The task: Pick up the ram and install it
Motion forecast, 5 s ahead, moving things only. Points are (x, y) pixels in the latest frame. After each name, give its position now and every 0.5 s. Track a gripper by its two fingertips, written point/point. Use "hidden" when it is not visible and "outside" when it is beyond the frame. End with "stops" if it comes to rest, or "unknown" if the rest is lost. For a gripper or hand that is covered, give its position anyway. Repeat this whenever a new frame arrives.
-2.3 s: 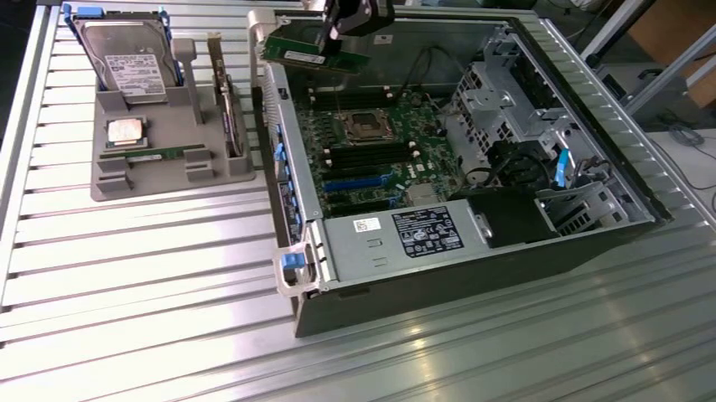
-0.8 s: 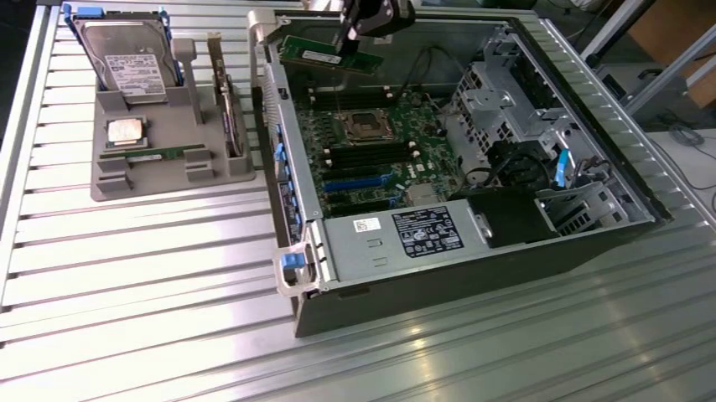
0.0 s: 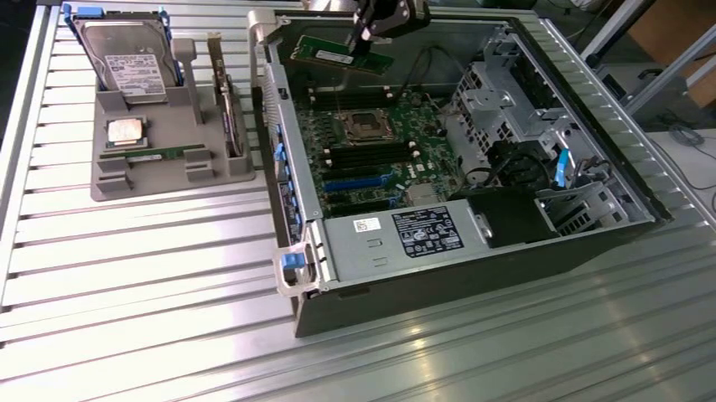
green RAM stick: (342, 56) (348, 56) (353, 56) (358, 56) (365, 56) (371, 56) (378, 56) (385, 56) (396, 57) (402, 56) (411, 56)
black robot gripper: (358, 56)/(359, 51) (364, 56)/(365, 51) (369, 56)/(370, 51) (375, 56)/(376, 51) (381, 56)/(383, 52) (388, 56)/(389, 52) (395, 57)/(396, 52) (402, 57)/(403, 53) (413, 58)/(414, 54) (418, 58)/(420, 54) (427, 58)/(429, 54)

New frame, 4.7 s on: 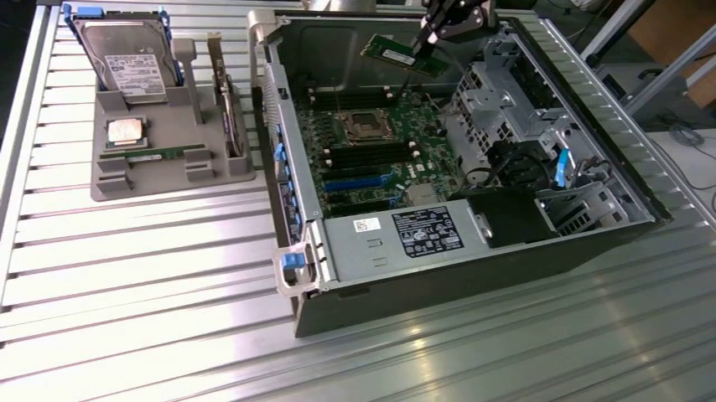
green RAM stick: (404, 56) (415, 57) (427, 57) (438, 58) (445, 59) (451, 61) (456, 62) (462, 64) (466, 64) (466, 65) (456, 66)
black robot gripper: (421, 58)/(422, 54) (432, 59)/(433, 54) (443, 59)/(444, 55) (455, 60)/(456, 56) (462, 61)/(462, 57) (467, 62)/(467, 58) (472, 63)/(472, 58) (476, 64)/(476, 59) (480, 64)/(480, 60) (479, 65)/(479, 61) (469, 66)/(469, 62)

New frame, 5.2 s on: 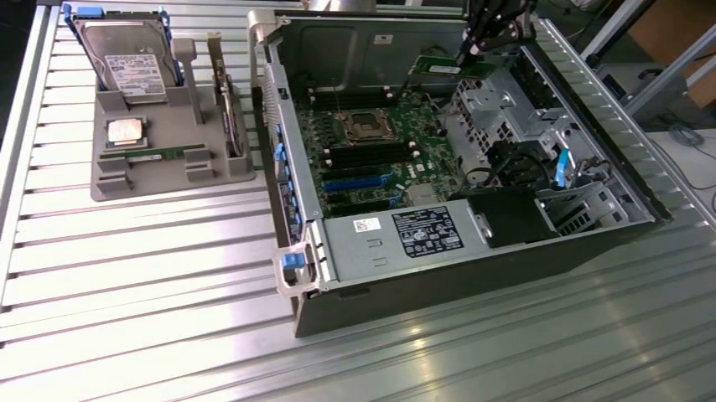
green RAM stick: (452, 67) (442, 71) (432, 76) (423, 80) (418, 85) (414, 90) (409, 95) (404, 100) (400, 105) (397, 109) (395, 115)
black robot gripper: (465, 67)/(465, 63) (455, 71)/(455, 67) (445, 75)/(445, 71) (435, 79)/(435, 75) (430, 84)/(430, 80) (425, 90)/(425, 85) (420, 95)/(420, 91) (416, 100)/(416, 96) (412, 105)/(412, 100) (408, 109)/(408, 105) (405, 115)/(405, 111)

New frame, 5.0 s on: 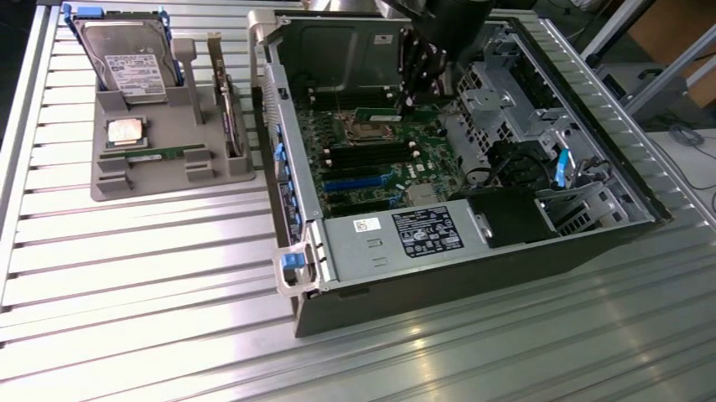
green RAM stick: (395, 115) (399, 117) (402, 117) (398, 119) (392, 123) (388, 127) (384, 132) (382, 135) (380, 138) (379, 142) (377, 144)
black robot gripper: (405, 115)/(405, 111) (409, 117)/(409, 112) (413, 117)/(413, 113) (409, 118)/(409, 114) (402, 122)/(402, 118) (398, 127)/(398, 122) (394, 132)/(394, 127) (391, 135)/(391, 131) (390, 138)/(390, 133) (388, 141)/(388, 136) (386, 143)/(386, 139)

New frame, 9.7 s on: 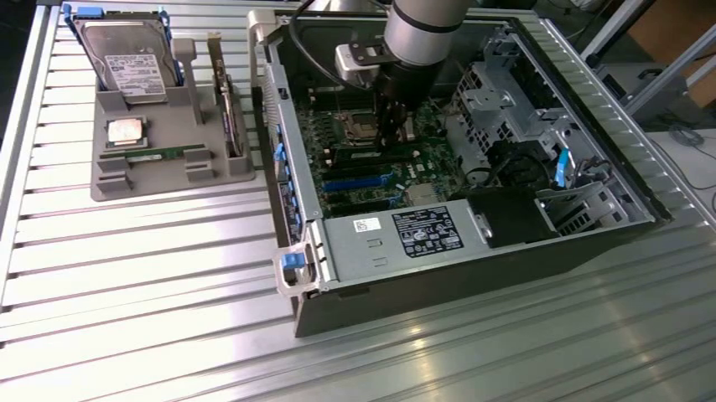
black robot gripper: (383, 152)/(383, 147) (383, 152)/(383, 147) (383, 152)/(382, 147) (383, 153)/(382, 147) (383, 153)/(382, 145) (384, 149)/(383, 141) (386, 145)/(384, 136) (396, 142)/(393, 133) (413, 139)/(411, 130) (432, 134)/(430, 125) (440, 128)/(437, 119)

